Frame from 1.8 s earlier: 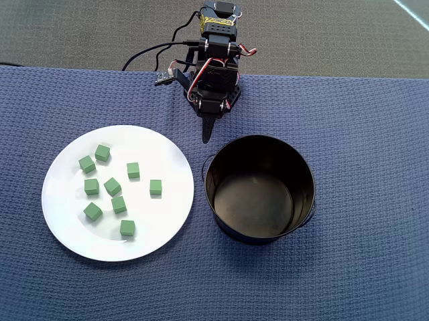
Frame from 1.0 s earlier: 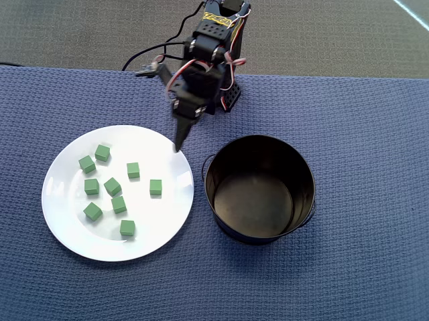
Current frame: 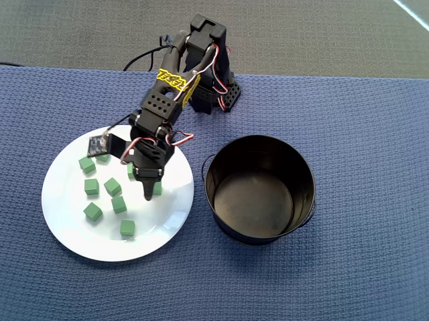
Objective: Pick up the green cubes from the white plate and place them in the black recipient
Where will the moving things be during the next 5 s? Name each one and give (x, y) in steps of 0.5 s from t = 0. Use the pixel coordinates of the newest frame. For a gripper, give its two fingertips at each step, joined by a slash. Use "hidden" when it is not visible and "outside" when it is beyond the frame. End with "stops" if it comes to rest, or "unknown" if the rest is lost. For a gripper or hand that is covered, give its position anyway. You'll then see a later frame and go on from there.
green cube: (156, 187) (156, 187) hidden (198, 159) (235, 188) (256, 203) stops
green cube: (133, 170) (133, 170) (133, 170) (133, 170) (133, 170) (133, 170) (133, 170) (133, 170) (133, 169) (131, 167) (169, 166)
gripper: (150, 180)/(150, 193) (158, 177)/(159, 191) (156, 178)/(156, 180) (178, 157)/(177, 159) (250, 180)/(251, 182) (218, 165)/(219, 186) (130, 162)/(132, 183) (123, 164)/(125, 182) (135, 164)/(138, 181) (132, 164)/(132, 166) (156, 158)/(156, 160)

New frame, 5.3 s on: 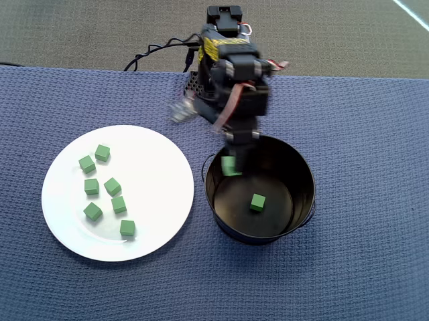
green cube: (231, 166) (250, 172) stops
green cube: (103, 153) (103, 153) (103, 153) (103, 153) (103, 153) (103, 153) (103, 155) (127, 158) (168, 163) (246, 184) (225, 199)
gripper: (234, 162)/(235, 164) (238, 167)/(250, 194) (143, 153)/(142, 177) (128, 139)/(114, 146) (116, 141)/(101, 150) (104, 145)/(99, 159) (101, 151)/(97, 164) (105, 150)/(104, 152) (163, 160)/(162, 162) (242, 180)/(243, 183) (220, 174)/(225, 200)

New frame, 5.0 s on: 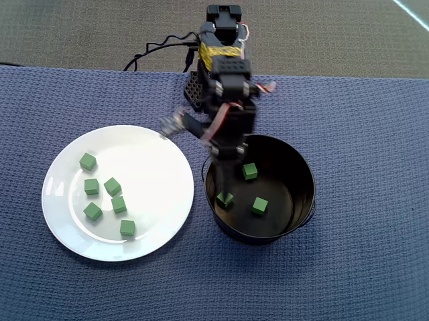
green cube: (88, 162) (88, 162) (88, 162) (88, 162) (88, 162) (92, 157) (147, 154) (233, 184) (259, 229) (265, 228) (265, 228)
gripper: (220, 174)/(225, 200) (122, 150)/(110, 165) (101, 145)/(87, 157) (93, 153)/(80, 165) (93, 161)/(85, 175) (93, 159)/(91, 161) (146, 153)/(145, 154) (234, 172)/(235, 175) (200, 169)/(200, 192) (124, 168)/(114, 192) (98, 160)/(87, 179)

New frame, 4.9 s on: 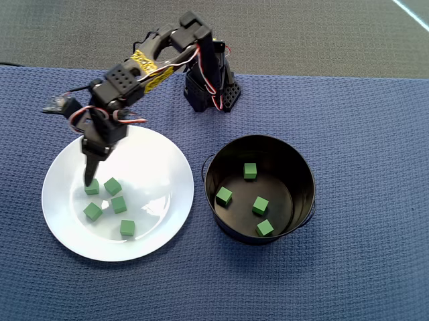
green cube: (92, 187) (92, 187) (92, 187) (92, 187) (92, 187) (92, 187) (92, 187) (92, 187) (109, 173) (126, 159) (241, 174)
gripper: (103, 161)/(91, 181) (93, 164)/(83, 183) (105, 181)/(100, 202) (100, 179)/(94, 197) (97, 177)/(92, 195) (98, 177)/(95, 194) (95, 179)/(93, 193) (96, 180)/(94, 191) (90, 176)/(89, 178) (134, 159)/(133, 161) (242, 173)/(243, 175)

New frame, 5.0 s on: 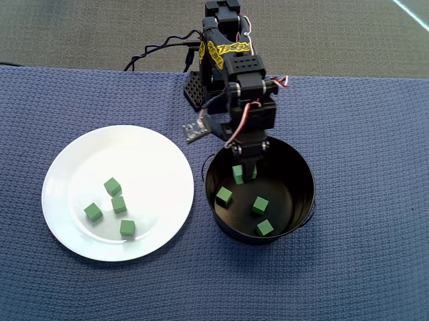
green cube: (241, 174) (239, 203) (233, 205) stops
gripper: (242, 173)/(243, 175) (245, 185)/(252, 204) (159, 182)/(148, 190) (105, 190)/(83, 191) (141, 207)/(114, 205) (146, 218)/(120, 218) (139, 223)/(113, 223) (135, 225)/(112, 226) (133, 229)/(113, 230) (134, 226)/(123, 226) (134, 225)/(131, 225)

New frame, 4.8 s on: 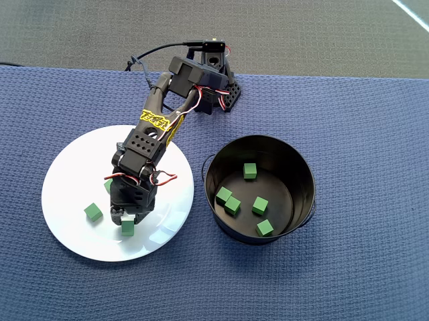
green cube: (260, 206) (260, 206) (260, 206) (260, 206) (266, 206) (270, 206) stops
green cube: (127, 228) (127, 211) (206, 183) (254, 189) (252, 204) (250, 217) stops
gripper: (134, 225)/(131, 225) (134, 207)/(131, 208) (209, 178)/(206, 179) (253, 183)/(251, 185) (233, 187)/(216, 202) (149, 183)/(128, 190) (116, 171)/(117, 185) (111, 167)/(127, 181) (98, 163)/(113, 175) (96, 170)/(109, 181) (99, 173)/(110, 183)

